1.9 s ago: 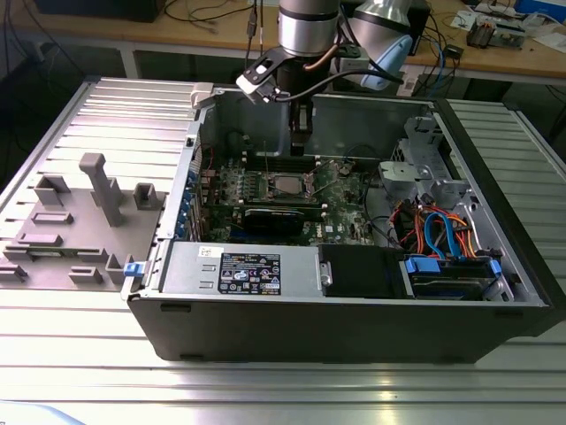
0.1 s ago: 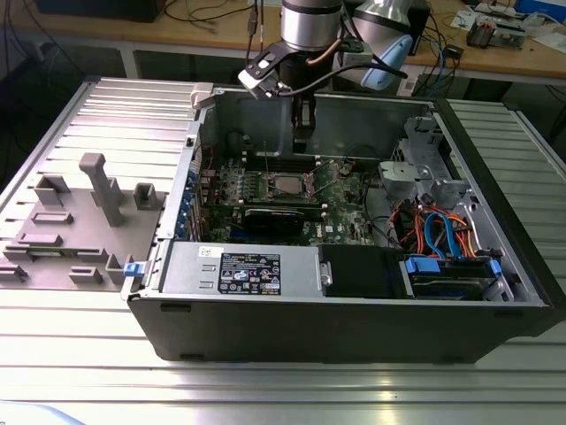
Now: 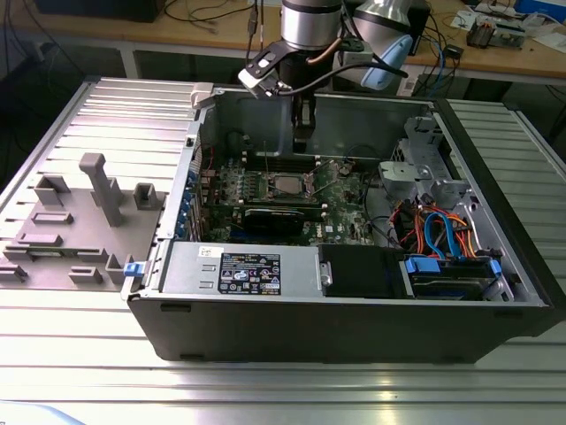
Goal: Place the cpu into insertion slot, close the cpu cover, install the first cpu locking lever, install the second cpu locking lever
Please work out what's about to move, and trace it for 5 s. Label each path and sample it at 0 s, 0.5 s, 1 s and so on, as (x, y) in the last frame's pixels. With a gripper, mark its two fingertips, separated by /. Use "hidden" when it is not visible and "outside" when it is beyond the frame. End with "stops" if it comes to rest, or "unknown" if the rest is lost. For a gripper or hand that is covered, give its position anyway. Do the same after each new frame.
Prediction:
gripper: (285, 151)/(285, 150) (285, 150)/(285, 150) (287, 150)/(287, 150) (288, 150)/(288, 150) (288, 150)/(288, 150) (289, 150)/(289, 150) (290, 150)/(290, 150) (291, 151)/(291, 150) (291, 151)/(291, 150) (292, 151)/(292, 150) (301, 151)/(301, 151)

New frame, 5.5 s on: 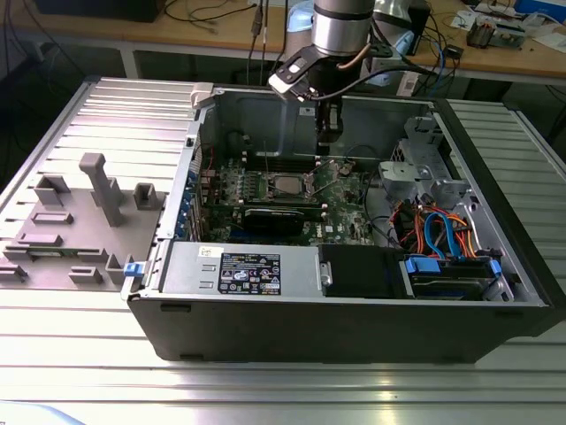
gripper: (311, 155)/(311, 155) (325, 161)/(325, 161) (332, 163)/(332, 163) (335, 167)/(335, 167) (334, 169)/(334, 169) (330, 169)/(330, 169) (327, 169)/(327, 169) stops

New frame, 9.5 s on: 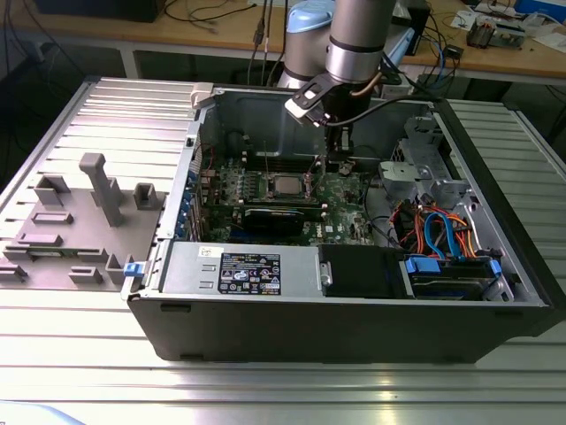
metal CPU socket cover: (316, 173) (315, 173) (314, 172) (314, 172) (313, 172) (312, 172) (312, 172) (312, 172) (312, 172) (308, 174) (302, 177)

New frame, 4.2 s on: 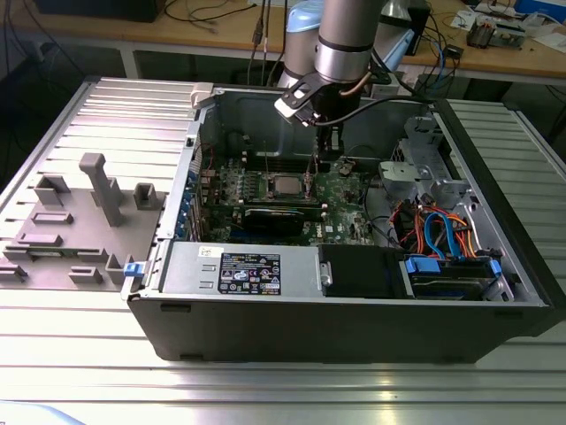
metal CPU socket cover: (311, 172) (306, 175) (300, 178) (294, 181) (288, 184) stops

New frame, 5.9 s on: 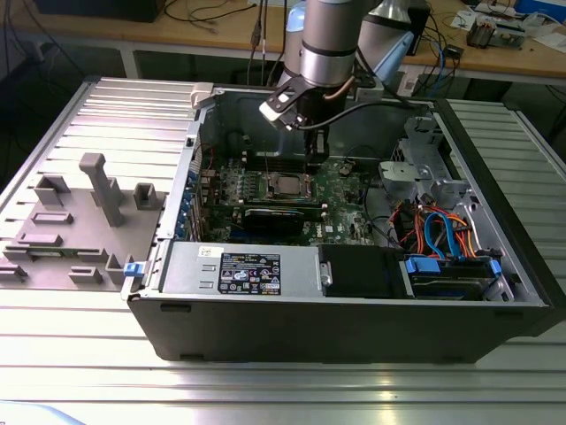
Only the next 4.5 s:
gripper: (297, 172)/(297, 172) (296, 172)/(296, 172) (294, 174)/(294, 174) (289, 177)/(289, 177) (281, 179)/(281, 178) (272, 180)/(272, 180) (266, 182)/(266, 181) stops

